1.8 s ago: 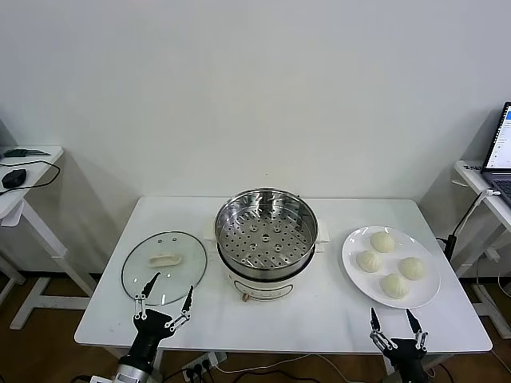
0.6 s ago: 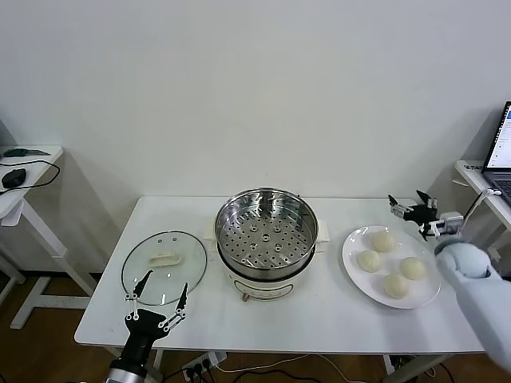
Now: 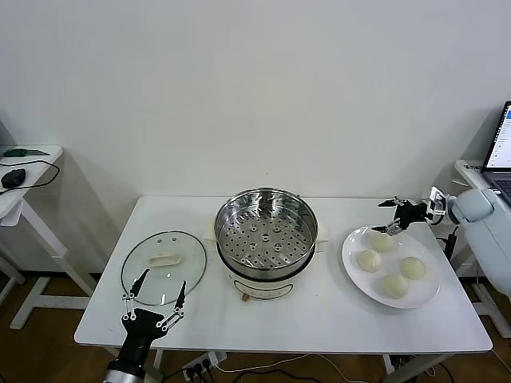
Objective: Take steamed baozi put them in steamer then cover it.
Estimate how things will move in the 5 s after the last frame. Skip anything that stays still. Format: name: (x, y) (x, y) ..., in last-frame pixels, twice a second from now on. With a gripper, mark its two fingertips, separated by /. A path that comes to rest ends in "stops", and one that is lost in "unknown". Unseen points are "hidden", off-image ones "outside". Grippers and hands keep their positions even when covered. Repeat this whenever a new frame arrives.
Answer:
white baozi: (382, 241) (382, 241) (382, 241) (382, 241) (381, 227) (349, 198) (300, 193) (273, 205) (262, 213) stops
robot's left gripper: (145, 272)/(184, 284) (142, 273)/(181, 285) (141, 273)/(180, 284) (140, 274)/(180, 284) (137, 272)/(177, 282) (133, 269)/(174, 279) (129, 268)/(171, 277) (125, 266)/(167, 275) stops
robot's right gripper: (383, 211)/(378, 234) (386, 225)/(390, 249) (387, 229)/(392, 253) (385, 233)/(389, 252) (383, 224)/(389, 243) (342, 182)/(359, 199) (287, 192)/(310, 200) (263, 206)/(285, 211) (255, 213)/(279, 217) (256, 203)/(284, 208) (315, 189)/(339, 210)

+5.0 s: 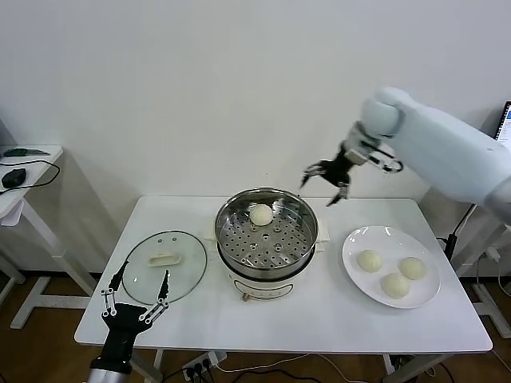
white baozi: (369, 261) (369, 261) (368, 261) (367, 260) (358, 237) (336, 210) (280, 211) (251, 229) (244, 236) (242, 239) (241, 239)
robot's left gripper: (124, 264)/(167, 273) (124, 266)/(166, 275) (121, 268)/(163, 276) (118, 269)/(160, 277) (116, 267)/(159, 275) (117, 264)/(160, 271) (114, 260)/(157, 268) (112, 261)/(156, 268) (111, 261)/(154, 268) (110, 261)/(154, 268) (114, 262)/(158, 269)
robot's right gripper: (315, 189)/(339, 210) (365, 222)/(376, 247) (373, 243)/(380, 267) (370, 250)/(376, 272) (372, 244)/(377, 262) (333, 196)/(343, 215) (273, 204)/(285, 222) (250, 223)/(260, 241) (241, 229)/(252, 249) (250, 218)/(263, 242) (338, 201)/(354, 226)

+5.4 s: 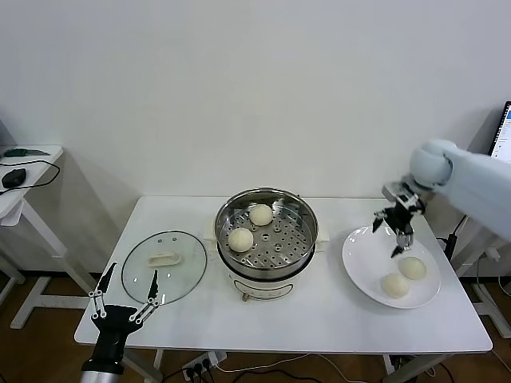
white baozi: (395, 286) (395, 286) (395, 286) (390, 271) (350, 233) (301, 215) (278, 237) (278, 251) stops
robot's right gripper: (381, 236)/(398, 261) (391, 265)/(406, 291) (394, 275)/(408, 300) (393, 271)/(404, 291) (346, 213)/(365, 230) (285, 212)/(311, 217) (268, 241)/(293, 238) (269, 254)/(294, 249) (265, 254)/(295, 249) (283, 226)/(313, 230) (360, 198)/(382, 221)

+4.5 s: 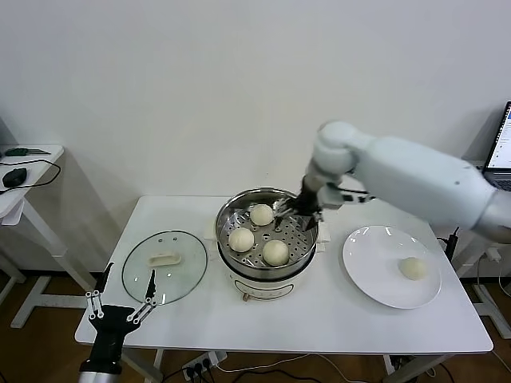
white baozi: (412, 268) (412, 268) (412, 268) (412, 268) (411, 267) (407, 245) (370, 206) (321, 199) (296, 215) (291, 224) (292, 226)
robot's right gripper: (283, 226)/(313, 230) (360, 198)/(382, 221) (406, 234)/(419, 259) (414, 253)/(424, 278) (413, 259)/(421, 279) (413, 244)/(422, 263) (371, 189)/(382, 208) (315, 190)/(328, 209) (293, 207)/(305, 225) (290, 217)/(301, 233) (291, 217)/(305, 237)

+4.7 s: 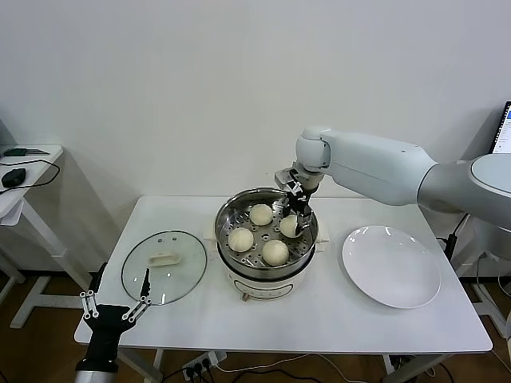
robot's left gripper: (103, 265)/(148, 271) (103, 265)/(148, 270) (107, 259)/(152, 266) (113, 243)/(157, 253) (129, 236)/(163, 252) (151, 252)/(168, 270) (154, 253)/(164, 270) (155, 248)/(164, 264) (156, 245)/(165, 261) (156, 241)/(164, 257) (156, 237)/(164, 253)
robot's right gripper: (291, 218)/(302, 235) (289, 215)/(305, 237) (267, 191)/(279, 218) (283, 108)/(266, 137) (374, 141)/(342, 151) (417, 209)/(383, 207) (425, 238)/(391, 234) (423, 247)/(389, 243) (420, 249)/(386, 246) (414, 253)/(381, 250) (411, 254)/(379, 251)

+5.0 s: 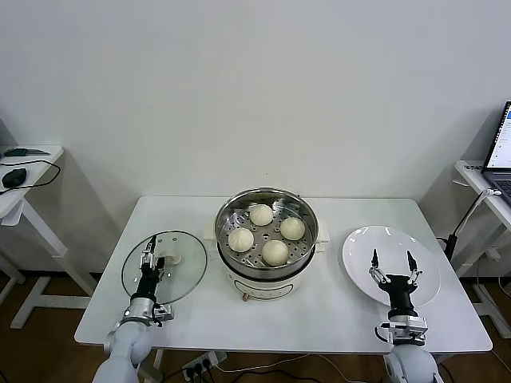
glass lid with cream handle: (164, 268) (161, 266) (157, 264) (153, 263) (135, 223) (188, 204) (236, 203) (267, 212) (269, 217) (268, 222) (267, 226)
robot's left gripper: (156, 237)/(164, 253) (156, 238)/(162, 251) (161, 246)/(162, 250) (149, 240)/(150, 242) (113, 201)/(115, 204) (165, 169)/(169, 172) (231, 173)/(233, 177) (260, 183)/(261, 186) (266, 190)/(267, 194) (268, 197)/(268, 200) (266, 200)/(266, 203)

